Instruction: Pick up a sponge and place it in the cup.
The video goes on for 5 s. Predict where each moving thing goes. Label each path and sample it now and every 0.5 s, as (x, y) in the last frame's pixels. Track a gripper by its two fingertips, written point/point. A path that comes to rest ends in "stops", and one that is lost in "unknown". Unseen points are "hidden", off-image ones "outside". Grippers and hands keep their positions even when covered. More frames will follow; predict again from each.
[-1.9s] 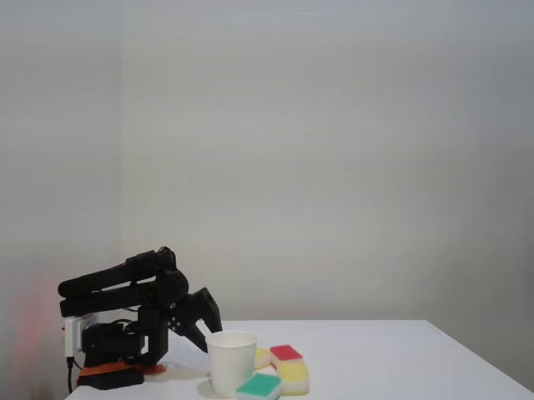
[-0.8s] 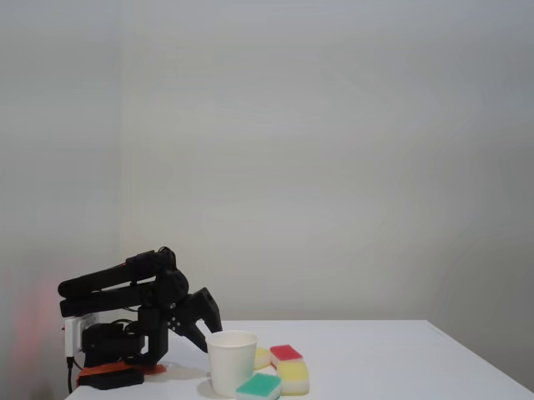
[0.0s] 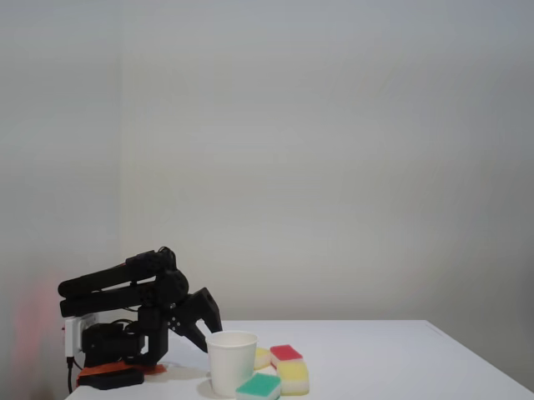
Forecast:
black robot gripper: (211, 352)/(223, 346) (211, 352)/(223, 346) (211, 353)/(222, 347) (223, 343)/(233, 338) (243, 324)/(250, 322) (258, 311)/(264, 312) (256, 324)/(264, 325) (249, 337)/(264, 337) (226, 344)/(265, 347) (221, 347)/(268, 355) (242, 351)/(267, 355)

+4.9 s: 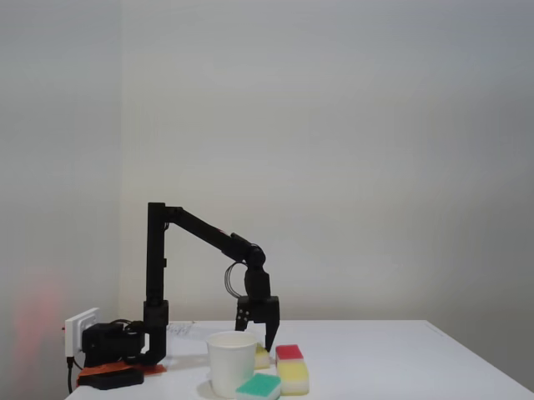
yellow and white sponge: (256, 356) (264, 354) (269, 308) (247, 291) (229, 304) (235, 319) hidden hidden hidden hidden hidden
white paper cup: (232, 363) (232, 363) (232, 363) (232, 363) (232, 363) (232, 363) (232, 363) (232, 363) (232, 363) (240, 359) (246, 357)
green and white sponge: (259, 389) (259, 389) (259, 389) (259, 389) (259, 389) (259, 389) (259, 389) (259, 389) (259, 389) (270, 391) (278, 392)
black robot gripper: (239, 352)/(267, 356) (256, 348)/(269, 349) (257, 302)/(273, 299) (235, 287)/(252, 282) (216, 300)/(234, 296) (224, 312)/(239, 310) (223, 307)/(234, 305) (222, 302)/(229, 301) (218, 315)/(224, 315) (214, 347)/(219, 346) (212, 360)/(217, 357)

